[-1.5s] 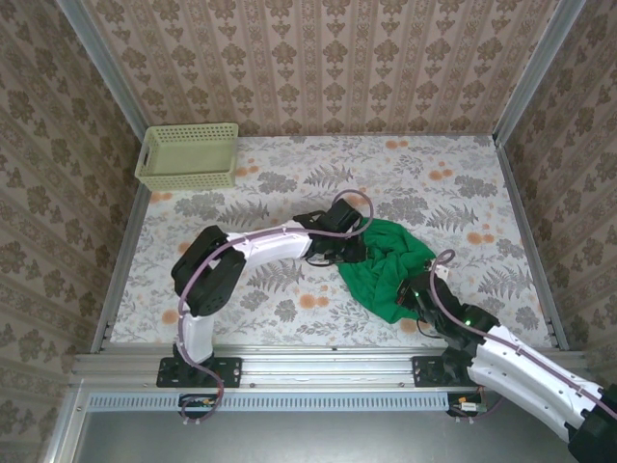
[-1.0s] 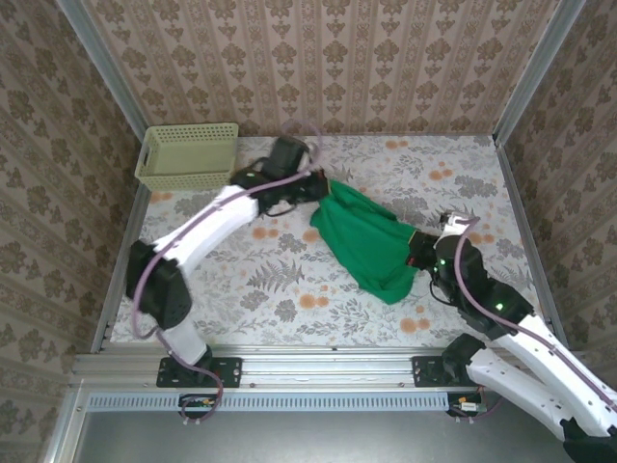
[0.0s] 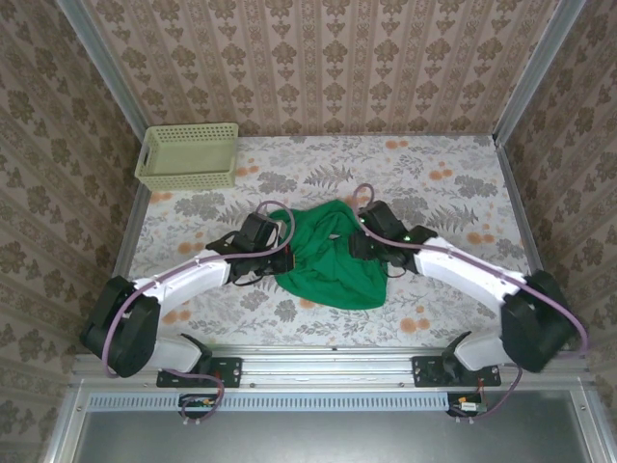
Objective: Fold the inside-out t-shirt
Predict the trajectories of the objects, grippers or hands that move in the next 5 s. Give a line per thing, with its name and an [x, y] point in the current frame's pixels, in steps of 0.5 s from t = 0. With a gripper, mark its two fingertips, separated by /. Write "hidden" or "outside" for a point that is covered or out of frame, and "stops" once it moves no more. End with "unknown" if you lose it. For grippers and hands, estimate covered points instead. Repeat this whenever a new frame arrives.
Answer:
green t-shirt: [331, 257] [332, 255] [332, 254] [329, 239] [327, 230] [322, 246] [316, 244] [321, 246] [324, 247] [324, 248] [323, 237]
robot's left gripper: [291, 262]/[291, 262] [293, 263]/[294, 263] [293, 264]/[294, 263] [281, 232]/[281, 232] [261, 230]/[267, 230] [311, 245]/[327, 251] [337, 255]/[348, 258] [331, 234]/[345, 235] [327, 240]/[345, 245] [329, 241]/[329, 241] [325, 239]/[325, 239]
robot's right gripper: [355, 244]/[370, 243] [347, 239]/[359, 237] [351, 227]/[357, 225] [372, 208]/[373, 208] [390, 245]/[390, 245] [376, 229]/[377, 229] [374, 222]/[375, 222] [384, 248]/[385, 248] [387, 248]/[388, 248] [394, 248]/[395, 248] [392, 232]/[393, 233]

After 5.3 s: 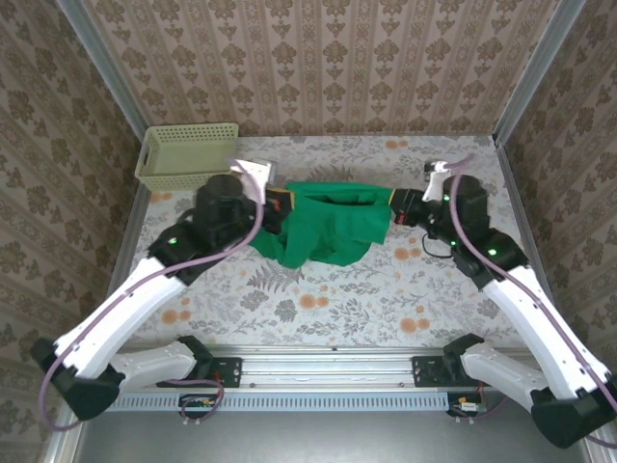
green t-shirt: [322, 222] [314, 217] [312, 232] [311, 247] [309, 257] [298, 255] [299, 255] [299, 253] [306, 255] [312, 258] [313, 258]
robot's left gripper: [291, 194]/[291, 194] [270, 179]/[270, 179] [220, 147]/[221, 147] [339, 219]/[339, 219] [320, 233]/[337, 237] [310, 275]/[328, 283] [313, 274]/[315, 274] [304, 270]/[318, 274] [324, 268]/[340, 276] [323, 249]/[324, 250] [332, 239]/[332, 239]
robot's right gripper: [393, 193]/[394, 193] [353, 170]/[353, 170] [333, 121]/[334, 121] [389, 207]/[390, 208] [388, 218]/[405, 222] [364, 270]/[381, 273] [354, 274]/[360, 276] [366, 277]/[367, 278] [367, 276]/[368, 276] [384, 284]/[385, 284] [382, 260]/[393, 262]

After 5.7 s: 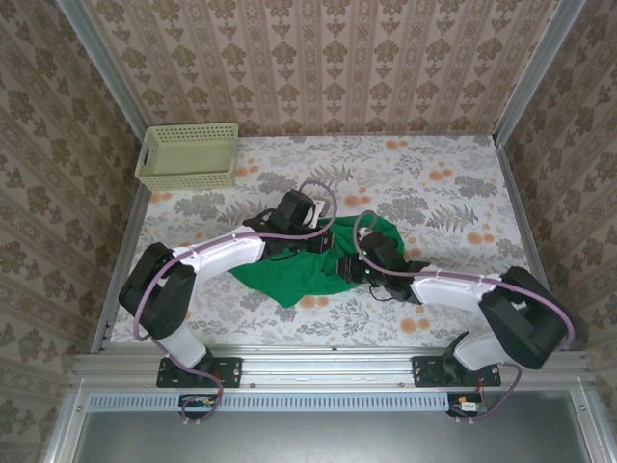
robot's left gripper: [330, 240]/[331, 240] [329, 240]/[330, 240] [329, 240]/[330, 241] [329, 242]/[330, 242] [329, 242]/[329, 242] [329, 242]/[329, 242] [329, 242]/[329, 242] [328, 243]/[329, 243] [317, 238]/[326, 239] [274, 251]/[296, 252] [214, 289]/[231, 281]
robot's right gripper: [340, 265]/[345, 265] [334, 258]/[343, 259] [334, 253]/[343, 254] [339, 253]/[342, 253] [341, 253]/[346, 253] [339, 255]/[344, 255] [335, 253]/[340, 253] [341, 256]/[343, 256] [363, 242]/[364, 242] [407, 252]/[408, 252] [415, 249]/[416, 250]

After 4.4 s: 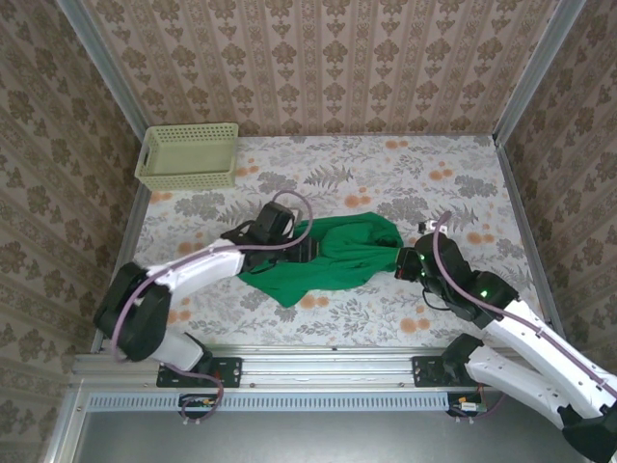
green t-shirt: [318, 256] [318, 255] [318, 255] [333, 254] [349, 252] [358, 252] [359, 252] [351, 235] [332, 204] [327, 218] [322, 232]
robot's left gripper: [294, 248]/[313, 249] [213, 284]/[232, 277] [229, 283]/[241, 277] [227, 239]/[228, 239] [225, 201]/[225, 201] [252, 256]/[263, 253] [258, 281]/[264, 279] [242, 216]/[242, 216] [206, 176]/[206, 176] [241, 254]/[241, 254] [248, 247]/[253, 245]
robot's right gripper: [402, 252]/[403, 253] [414, 250]/[414, 250] [417, 249]/[418, 249] [453, 220]/[454, 220] [465, 207]/[466, 207] [458, 219]/[459, 220] [457, 229]/[457, 230] [457, 207]/[458, 208] [452, 193]/[453, 193] [423, 273]/[424, 273] [418, 241]/[434, 246]

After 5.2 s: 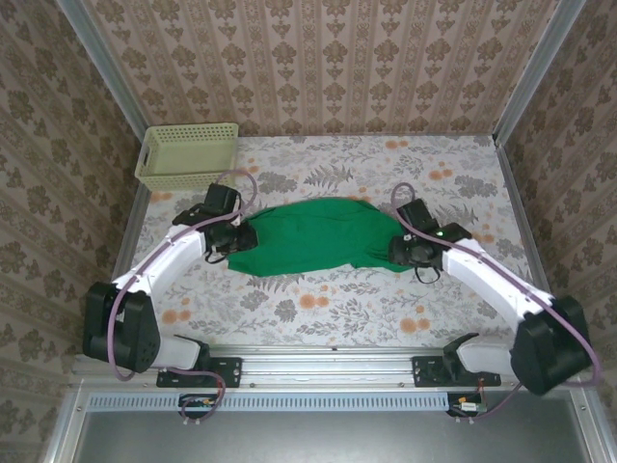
robot's left gripper: [247, 243]/[253, 241] [249, 246]/[256, 244] [272, 254]/[283, 254] [295, 257]/[309, 259] [291, 263]/[306, 263] [291, 262]/[306, 263] [283, 265]/[299, 265] stops
robot's right gripper: [396, 253]/[411, 255] [390, 254]/[403, 256] [395, 236]/[406, 238] [392, 250]/[406, 251] [391, 248]/[404, 249] [398, 242]/[399, 242] [403, 227]/[404, 227] [399, 224]/[400, 224] [386, 209]/[396, 210] [383, 230]/[393, 232] [384, 229]/[385, 229]

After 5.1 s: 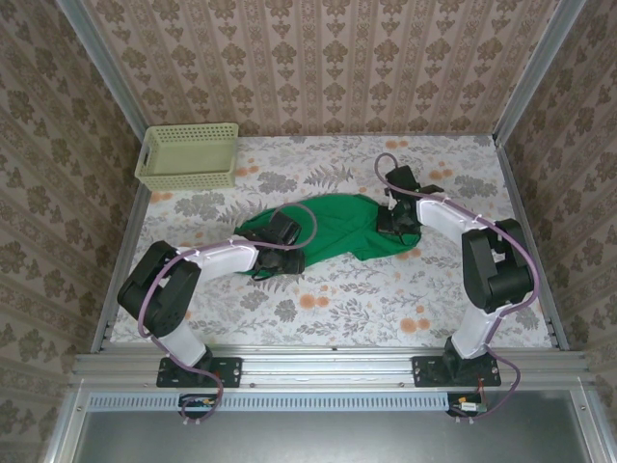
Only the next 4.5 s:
green t-shirt: [325, 231] [325, 231] [325, 233] [325, 233] [325, 233] [327, 231] [335, 230] [344, 228] [346, 227] [348, 247]
robot's left gripper: [282, 264]/[298, 265] [279, 264]/[295, 264] [279, 264]/[295, 265] [278, 265]/[294, 265] [243, 258]/[264, 255] [219, 275]/[239, 267] [245, 267]/[253, 264] [240, 226]/[240, 225] [218, 197]/[219, 197] [222, 172]/[222, 172]
robot's right gripper: [384, 229]/[385, 229] [390, 227]/[394, 226] [383, 233]/[395, 232] [385, 236]/[390, 236] [390, 224]/[391, 223] [391, 215]/[391, 215] [396, 219]/[397, 218] [419, 202]/[420, 202] [458, 178]/[459, 178] [449, 139]/[450, 139]

